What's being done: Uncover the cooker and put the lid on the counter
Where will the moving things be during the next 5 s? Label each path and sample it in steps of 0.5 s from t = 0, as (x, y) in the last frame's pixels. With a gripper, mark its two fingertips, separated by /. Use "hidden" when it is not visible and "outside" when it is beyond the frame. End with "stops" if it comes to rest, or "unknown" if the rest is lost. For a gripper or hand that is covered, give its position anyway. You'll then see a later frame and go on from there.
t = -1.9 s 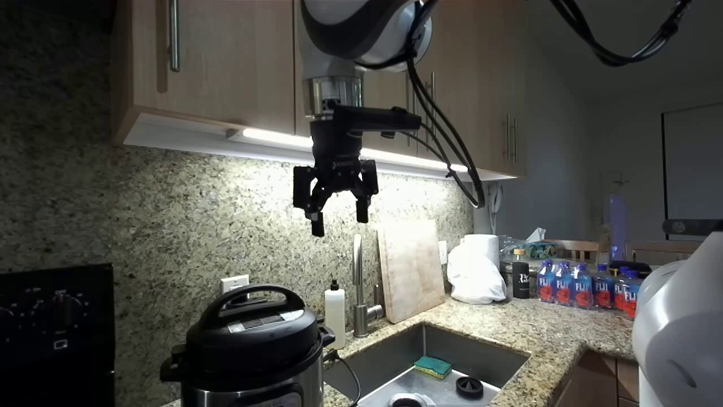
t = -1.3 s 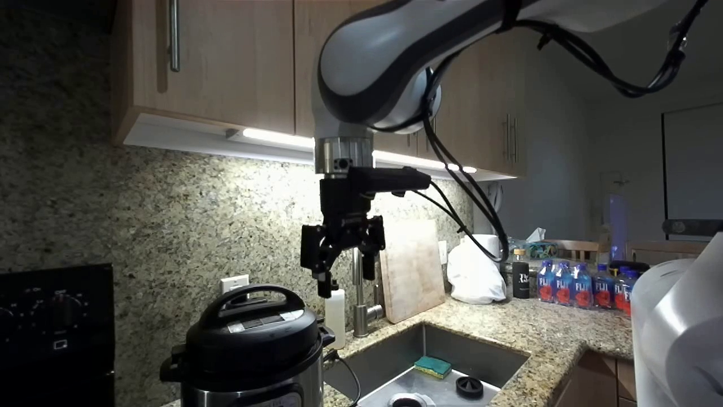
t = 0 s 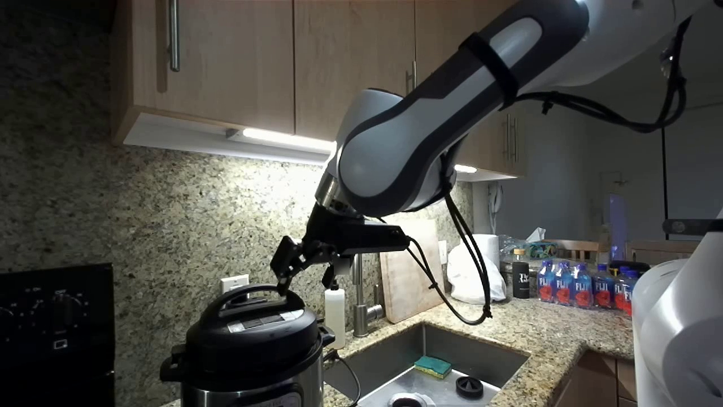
gripper: (324, 286)/(283, 292) (313, 291)/(276, 298) (291, 283)/(259, 301) (282, 267)/(262, 298) (274, 277)/(264, 316) (265, 265)/(259, 305) (255, 261)/(251, 302) (250, 263)/(248, 304) (245, 258)/(244, 301) (244, 274)/(243, 299) (246, 292)/(246, 299)

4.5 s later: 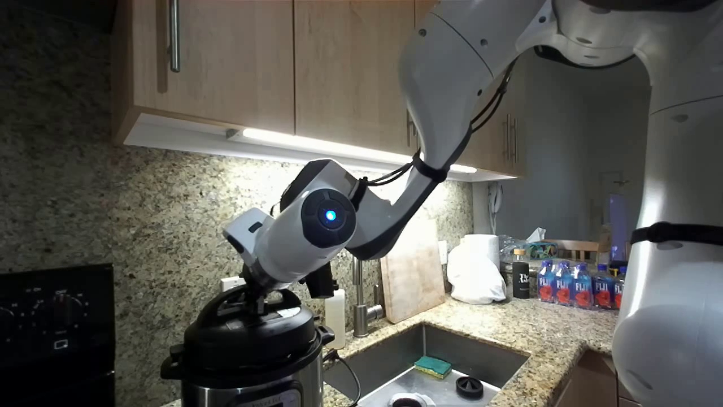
black cooker lid: (250, 327) (250, 326) (251, 326) (251, 323) (252, 318) (254, 308) (256, 301) (259, 298) (262, 293) (282, 285) (317, 273)
gripper: (244, 275)/(244, 299) (246, 292)/(246, 299) (248, 293)/(248, 298) (247, 291)/(247, 294) (254, 285)/(253, 287) (261, 275)/(261, 277) (262, 260)/(262, 262) (264, 263)/(263, 265) (261, 260)/(261, 262) (285, 252)/(285, 254) (322, 245)/(322, 247)

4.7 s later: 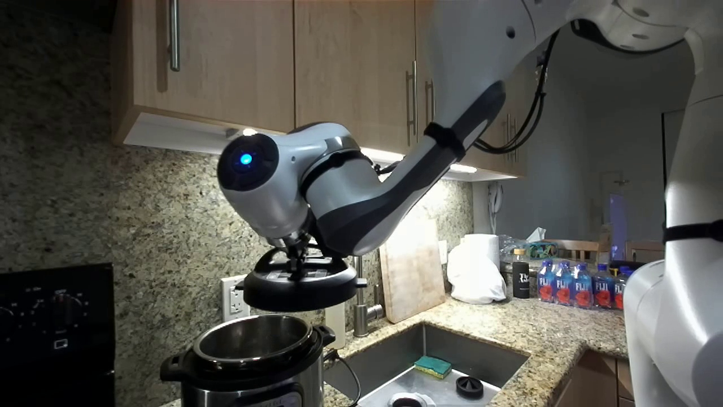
black cooker lid: (299, 280) (333, 267) (364, 253) (395, 252) (427, 250) (433, 260) (440, 270) (448, 276) (464, 264) (473, 260) (474, 267)
gripper: (304, 250)/(303, 251) (336, 240)/(336, 241) (368, 228)/(368, 229) (399, 224)/(399, 226) (431, 227)/(431, 229) (438, 236)/(437, 237) (439, 255)/(439, 256) (449, 253)/(449, 255) (466, 245)/(466, 247) (480, 241)/(480, 242) (478, 250)/(478, 251)

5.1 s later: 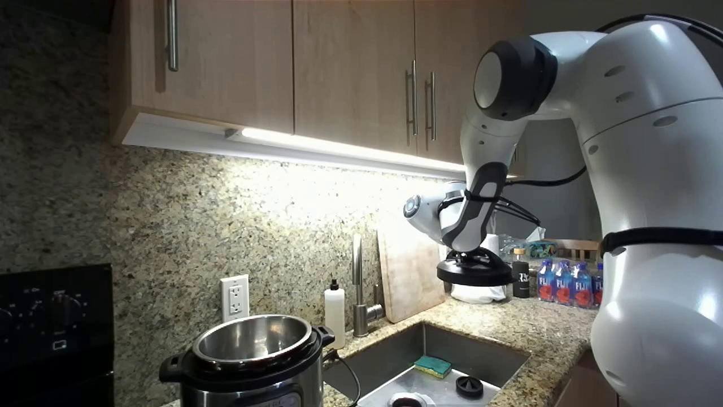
black cooker lid: (474, 268) (489, 275) (503, 281) (512, 288) (514, 298) (514, 305) (514, 313) (514, 317) stops
gripper: (479, 252)/(479, 253) (494, 259)/(493, 260) (511, 264)/(510, 265) (520, 271)/(519, 272) (521, 281)/(521, 282) (521, 291)/(521, 292) (520, 295)/(520, 296) (521, 299)/(520, 300) (522, 301)/(522, 302) (523, 296)/(521, 303) (521, 286)/(516, 304)

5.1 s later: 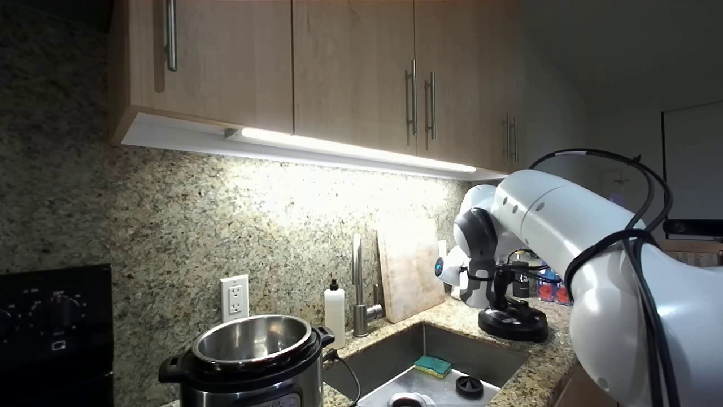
gripper: (521, 283)/(516, 304) (516, 282)/(512, 305) (507, 280)/(503, 303) (507, 276)/(505, 300) (510, 268)/(508, 288) (516, 269)/(512, 285) (511, 273)/(499, 282) (504, 257)/(488, 263) (489, 249)/(471, 257) (484, 232)/(465, 240) (483, 228)/(463, 235)

